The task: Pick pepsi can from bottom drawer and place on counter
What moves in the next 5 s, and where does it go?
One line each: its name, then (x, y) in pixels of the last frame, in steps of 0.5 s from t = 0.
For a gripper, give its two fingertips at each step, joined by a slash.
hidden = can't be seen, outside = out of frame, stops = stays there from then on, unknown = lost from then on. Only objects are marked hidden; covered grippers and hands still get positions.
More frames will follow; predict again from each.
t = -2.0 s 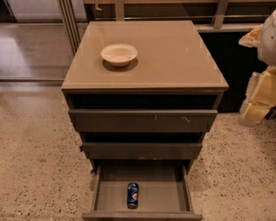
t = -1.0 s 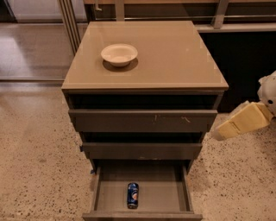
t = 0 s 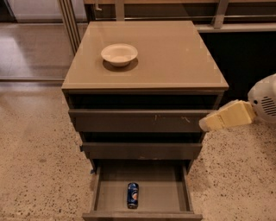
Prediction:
robot gripper: (202, 125)/(231, 109) (190, 131)/(221, 119) (177, 136)/(210, 130) (165, 143)/(199, 141) (154, 154)/(187, 154) (142, 165)/(175, 167) (137, 170)/(167, 173) (134, 172)/(162, 176) (131, 174)/(157, 180) (131, 176)/(157, 182) (132, 178)/(156, 184)

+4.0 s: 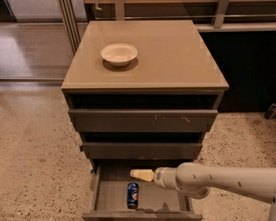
robot gripper: (131, 174)/(157, 180) (131, 176)/(157, 182) (132, 178)/(156, 184) (130, 179)/(153, 186) (122, 178)/(146, 186) (117, 179)/(141, 186) (118, 180)/(141, 188) (117, 181)/(140, 189) (116, 182)/(139, 190) stops

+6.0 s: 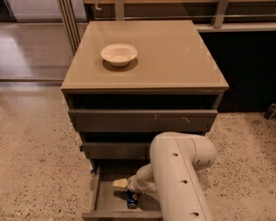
blue pepsi can: (133, 196) (133, 196) (133, 196) (133, 196) (130, 196) (127, 197) (127, 197) (131, 196) (135, 196) (144, 196) (148, 196)
robot gripper: (113, 183)/(138, 193) (112, 184)/(138, 194) (113, 185)/(138, 196) (116, 187)/(136, 196) (119, 188)/(134, 194) (121, 189)/(132, 192) (121, 189)/(132, 192) (124, 189)/(135, 190) (128, 189)/(138, 189) (138, 189)/(147, 187) (143, 189)/(152, 187)

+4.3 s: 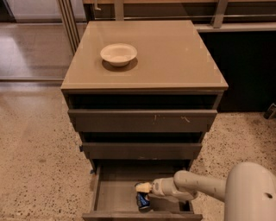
blue pepsi can: (142, 196) (147, 196) (148, 190) (148, 182) (147, 174) (145, 166) (144, 159) (143, 148) (144, 130) (142, 114) (141, 99)
robot gripper: (136, 189)/(146, 187) (141, 189)/(150, 187) (142, 184)/(151, 181) (141, 177)/(151, 173) (139, 170)/(150, 164) (137, 163)/(149, 156) (135, 155)/(147, 148) (134, 145)/(147, 136) (134, 129)/(148, 117) (132, 114)/(146, 99) (132, 100)/(144, 82)

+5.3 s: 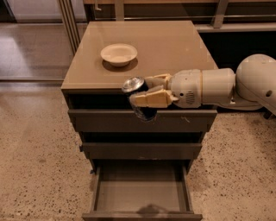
blue pepsi can: (140, 99) (141, 95) (149, 79) (160, 68) (171, 62) (173, 58) (172, 56) (176, 50) (182, 46) stops
robot gripper: (131, 100)/(143, 82) (132, 95)/(145, 78) (140, 80)/(153, 63) (151, 68)/(166, 52) (161, 60)/(177, 47) (164, 57)/(180, 45) (163, 54)/(179, 42) (167, 48)/(182, 36) (172, 43)/(187, 32) (174, 42)/(189, 33) (173, 43)/(188, 35)

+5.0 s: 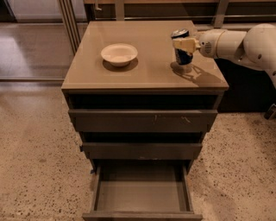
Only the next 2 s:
blue pepsi can: (182, 47) (181, 47) (181, 47) (173, 50) (152, 60)
robot gripper: (173, 43)/(188, 35) (172, 43)/(187, 35) (172, 43)/(187, 35) (171, 45)/(190, 34) (167, 50)/(201, 32)

